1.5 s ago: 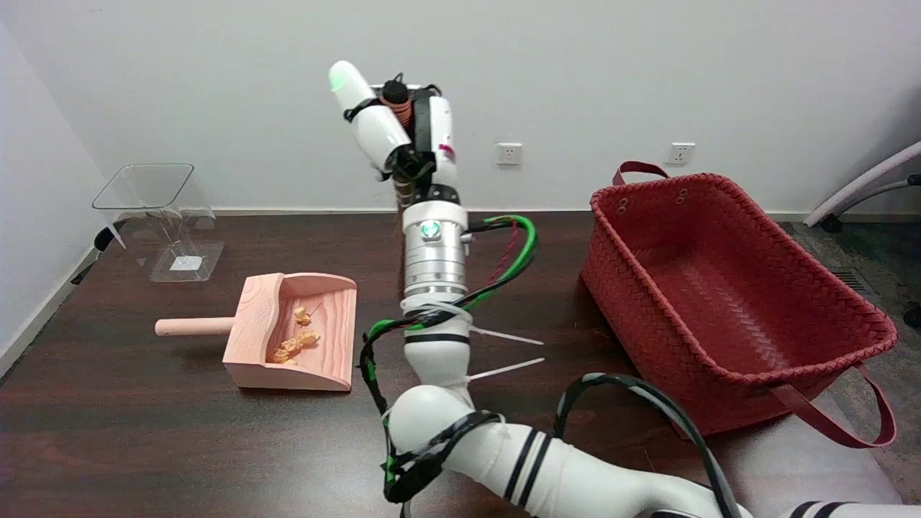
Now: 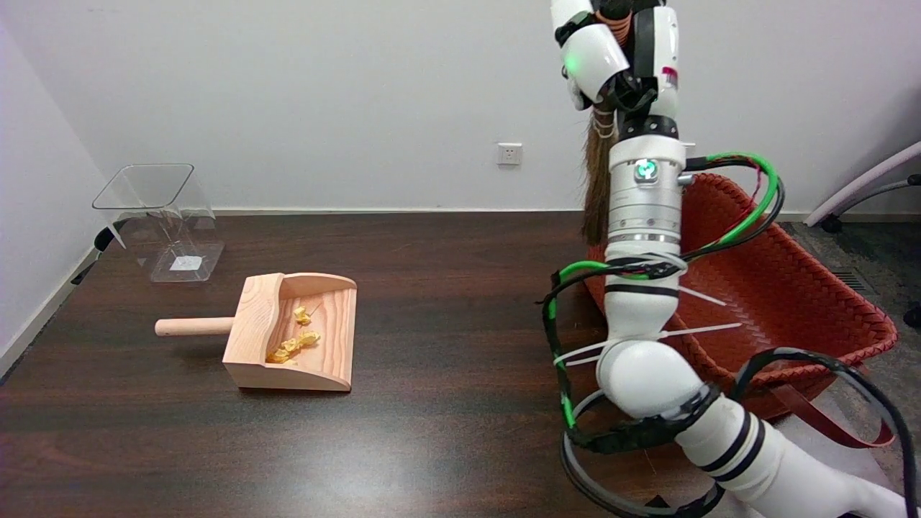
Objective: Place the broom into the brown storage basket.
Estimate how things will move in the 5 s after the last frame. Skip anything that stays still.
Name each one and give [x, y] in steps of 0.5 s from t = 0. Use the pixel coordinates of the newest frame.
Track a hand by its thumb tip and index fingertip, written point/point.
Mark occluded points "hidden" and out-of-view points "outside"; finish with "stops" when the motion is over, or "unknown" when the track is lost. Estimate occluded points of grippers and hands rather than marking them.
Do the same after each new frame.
small straw broom: [607, 122] [623, 122] [639, 121] [655, 121] [663, 137] [655, 154] [649, 184] [650, 207] [653, 229] [653, 240] [640, 240]
white robot hand: [564, 3]/[577, 66] [580, 5]/[594, 67] [597, 7]/[612, 68] [613, 9]/[629, 69] [623, 23]/[642, 85] [616, 43]/[638, 104] [610, 83]/[633, 140] [609, 116]/[633, 169] [609, 147]/[634, 197] [606, 163]/[632, 213] [593, 164]/[617, 214]

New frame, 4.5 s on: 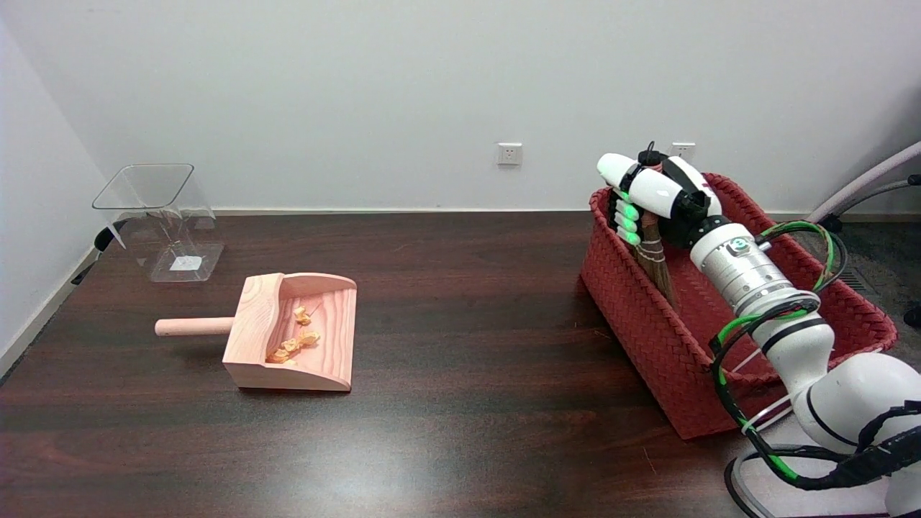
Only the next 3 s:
small straw broom: [653, 240] [640, 240] [636, 240] [629, 238] [631, 243] [639, 274] [653, 299]
red-brown woven basket: [731, 302] [722, 304] [719, 305] stops
white robot hand: [606, 163]/[632, 213] [593, 164]/[617, 214] [587, 167]/[587, 204] [588, 172]/[583, 133] [584, 159]/[597, 115] [602, 147]/[607, 102] [631, 138]/[630, 88]

